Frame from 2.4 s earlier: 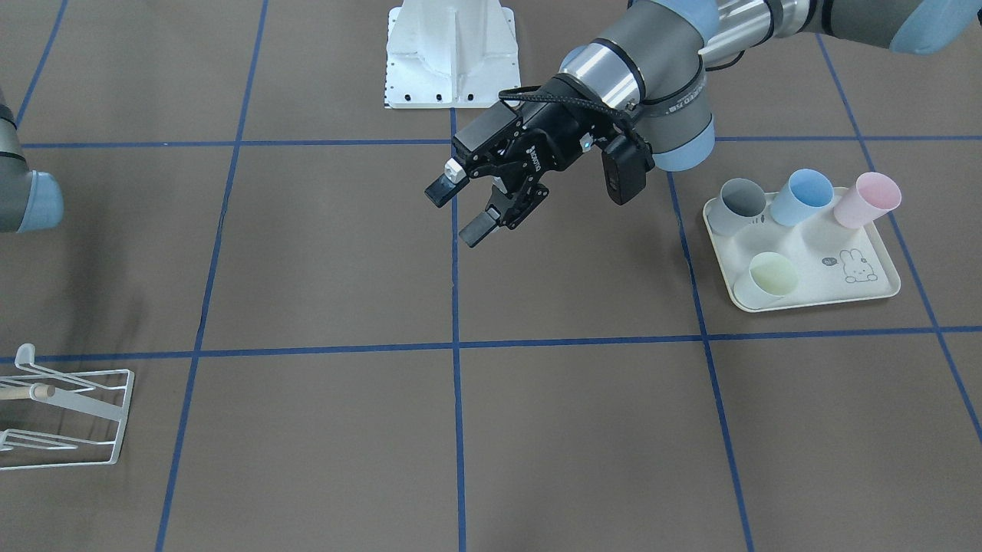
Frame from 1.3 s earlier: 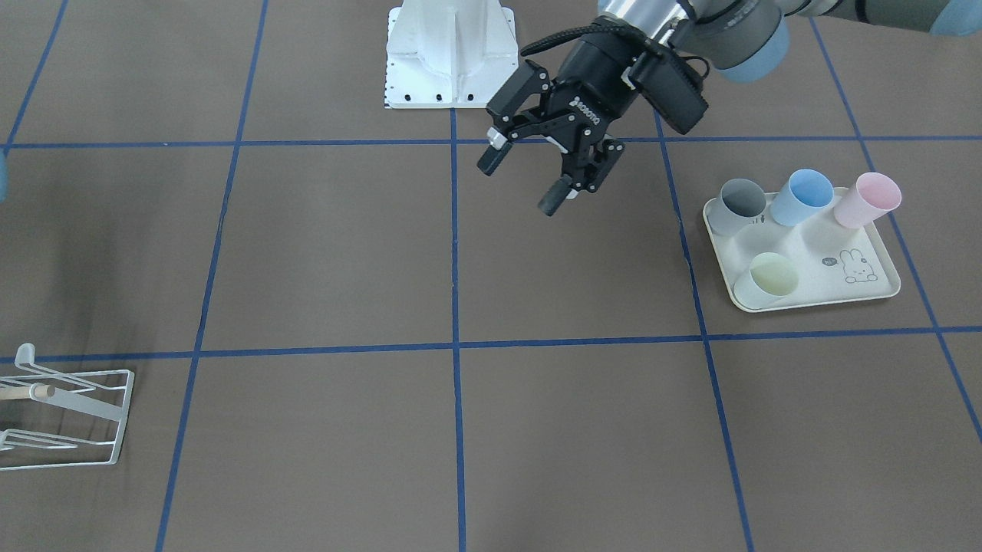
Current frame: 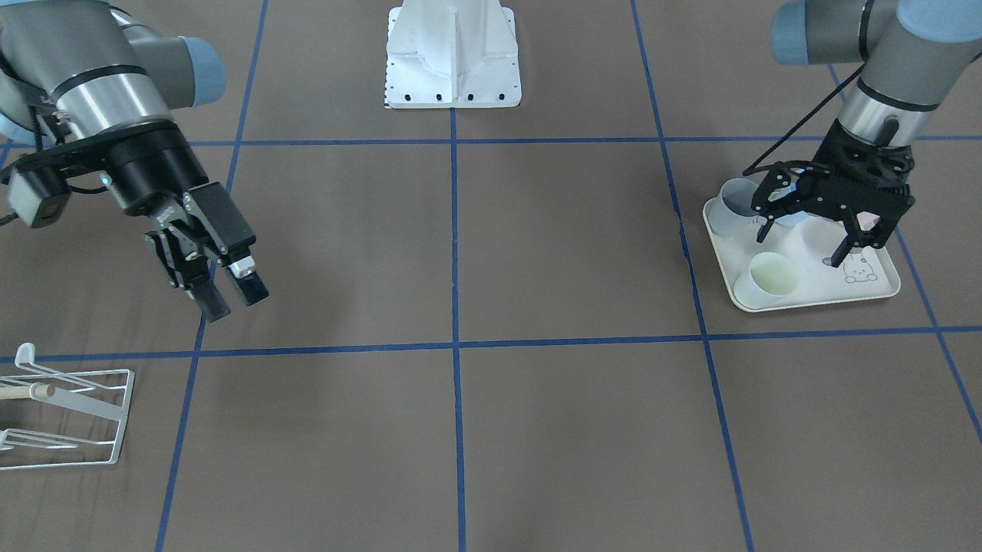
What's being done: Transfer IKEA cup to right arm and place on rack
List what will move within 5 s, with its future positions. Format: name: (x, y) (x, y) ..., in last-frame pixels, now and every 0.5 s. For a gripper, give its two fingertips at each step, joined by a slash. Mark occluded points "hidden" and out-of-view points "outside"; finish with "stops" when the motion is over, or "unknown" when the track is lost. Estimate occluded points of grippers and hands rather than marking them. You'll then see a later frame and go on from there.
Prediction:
pale cream cup: (767, 279) (767, 279) (767, 279) (767, 279) (763, 278) (760, 278) (796, 293) (833, 308) (776, 311) (710, 313) (602, 256)
robot's left gripper: (829, 263)/(761, 240) (859, 297)/(794, 273) (859, 307)/(796, 283) (836, 304)/(777, 280) (819, 300)/(766, 278) (786, 292)/(778, 288) (820, 292)/(818, 291) (875, 307)/(872, 306) (812, 315)/(810, 315) (734, 310)/(733, 310) (584, 269)/(584, 268)
robot's right gripper: (254, 303)/(218, 319) (337, 266)/(303, 289) (352, 258)/(318, 283) (354, 256)/(321, 281) (355, 253)/(322, 279) (356, 252)/(322, 279) (356, 251)/(323, 278) (360, 248)/(327, 275) (365, 230)/(335, 261) (394, 187)/(373, 228) (425, 138)/(412, 190)

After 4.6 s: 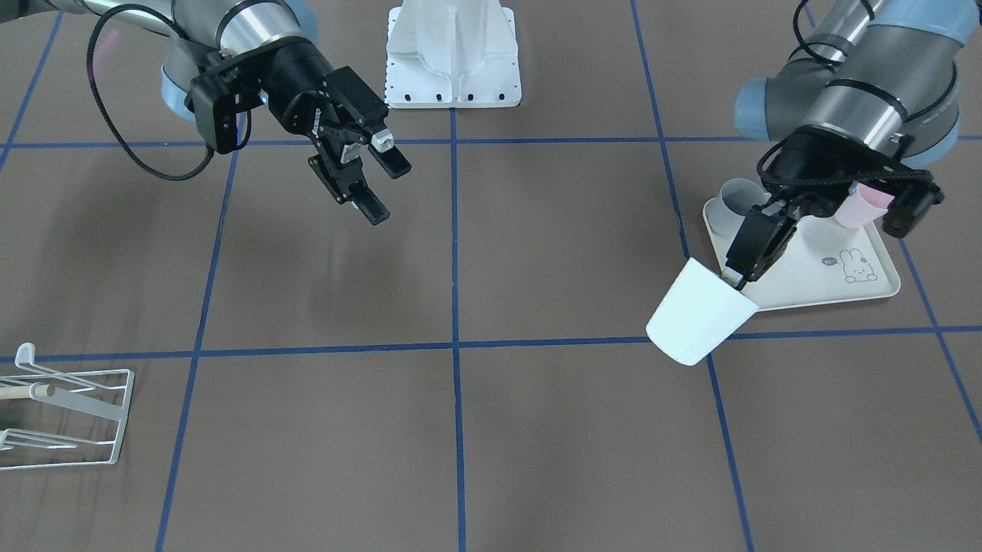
pale cream cup: (700, 313) (584, 245) (491, 193) (477, 190) (460, 185) (448, 175) (442, 166) (436, 161) (431, 161) stops
robot's left gripper: (717, 308)/(717, 307) (559, 256)/(559, 255) (504, 195)/(505, 194) (490, 193)/(491, 192) (462, 196)/(463, 195) (442, 182)/(443, 181) (439, 173)/(440, 172) (439, 170)/(440, 169) (432, 169)/(433, 168) (430, 166)/(431, 165) (426, 163)/(427, 163)
robot's right gripper: (401, 178)/(381, 221) (427, 133)/(416, 187) (420, 125)/(415, 181) (416, 131)/(412, 185) (416, 133)/(412, 187) (416, 139)/(411, 192) (416, 142)/(411, 194) stops

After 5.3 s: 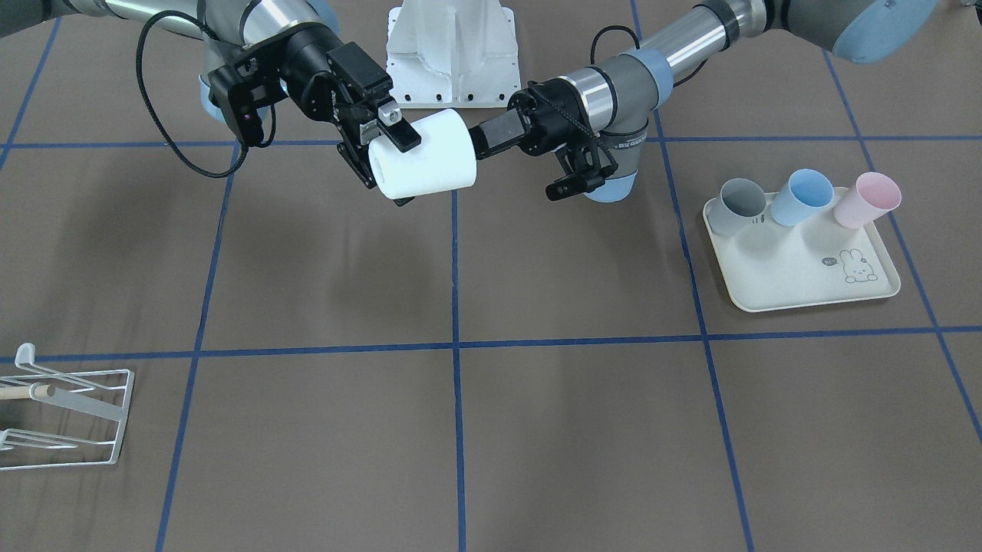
pale cream cup: (424, 155) (421, 153) (420, 152) (418, 149) (410, 151) (401, 155) (381, 165) (248, 242) (118, 317) hidden hidden
robot's left gripper: (425, 163)/(426, 162) (424, 162)/(425, 161) (421, 160)/(422, 159) (419, 158)/(420, 158) (417, 153)/(419, 152) (412, 153)/(432, 137) (417, 156)/(444, 134) (421, 179)/(434, 148) (428, 209)/(415, 172) stops
robot's right gripper: (414, 148)/(409, 199) (414, 148)/(409, 199) (415, 149)/(410, 199) (416, 152)/(411, 199) (419, 169)/(414, 204) (413, 174)/(408, 208) (382, 182)/(379, 219) (278, 265)/(266, 292) (101, 344)/(69, 341) outside outside

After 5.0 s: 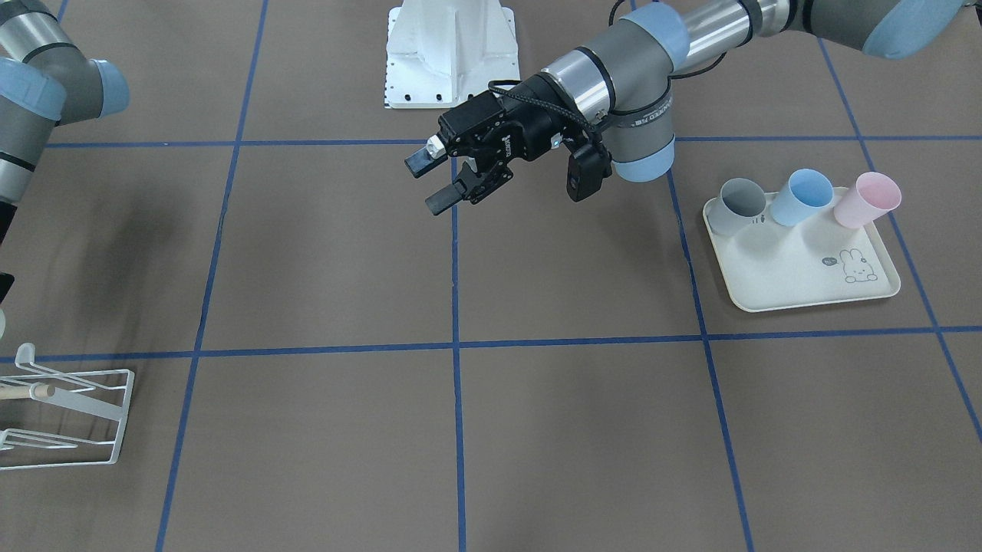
robot's left gripper: (428, 209)/(410, 172) (428, 209)/(409, 172) (432, 211)/(413, 174) (434, 211)/(416, 176) (435, 212)/(417, 177) (434, 209)/(416, 173) (433, 208)/(415, 172) (432, 208)/(415, 171) (432, 203)/(414, 164) (440, 173)/(413, 127) (542, 199)/(503, 156)
robot's right gripper: outside outside outside outside outside outside outside outside outside outside (11, 313)/outside

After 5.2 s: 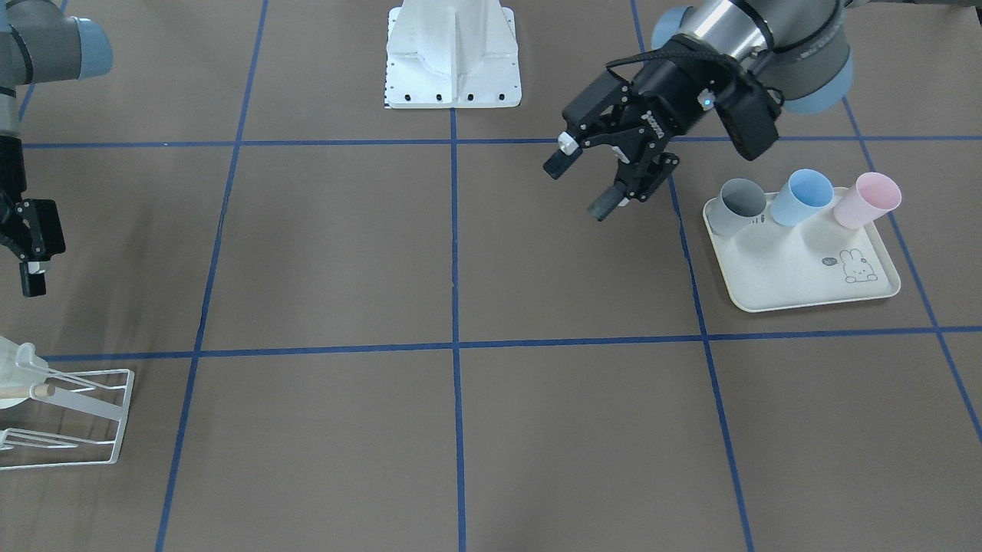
robot's left gripper: (590, 215)/(549, 175) (725, 248)/(676, 216) (822, 261)/(764, 234) (877, 256)/(815, 232) (928, 258)/(860, 235) (956, 242)/(890, 218) (978, 221)/(916, 198) (979, 210)/(919, 188) (974, 211)/(916, 189) (948, 212)/(894, 188) (936, 214)/(887, 191)
robot's right gripper: (31, 299)/outside (105, 261)/(38, 272) (229, 235)/(175, 257) (337, 202)/(287, 231) (400, 177)/(351, 212) (460, 150)/(412, 190) (475, 145)/(429, 185) stops

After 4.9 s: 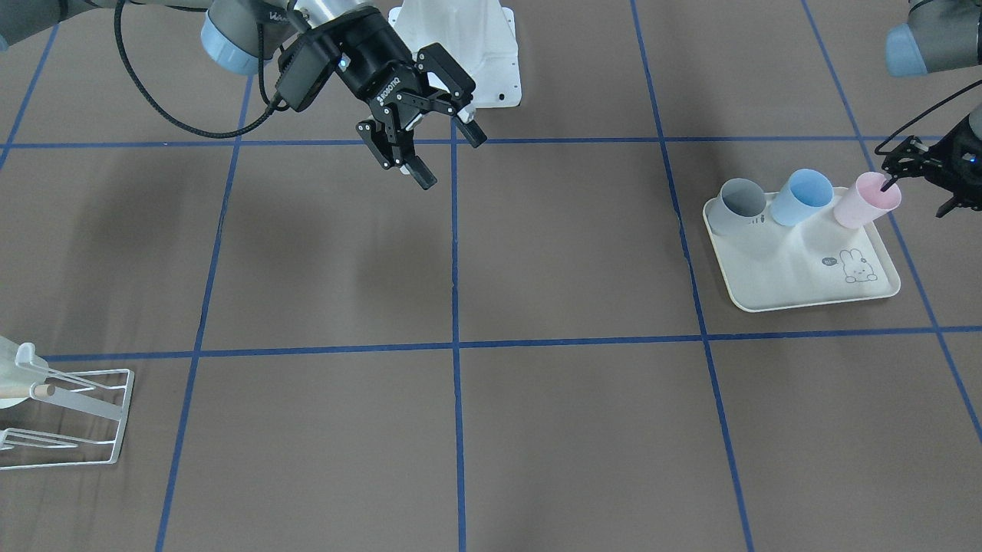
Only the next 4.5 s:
pink cup: (867, 199) (867, 199) (867, 199) (867, 199) (871, 200) hidden hidden hidden hidden (928, 353)
robot's left gripper: (937, 213)/(886, 189) (931, 215)/(888, 195) (916, 214)/(881, 197) (895, 211)/(880, 203) (887, 207)/(885, 205) (964, 210)/(962, 209) outside outside outside (971, 328)/(970, 328)
robot's right gripper: (480, 145)/(434, 185) (481, 145)/(435, 184) (479, 143)/(434, 183) (480, 141)/(435, 182) (483, 138)/(438, 179) (484, 132)/(439, 175) stops

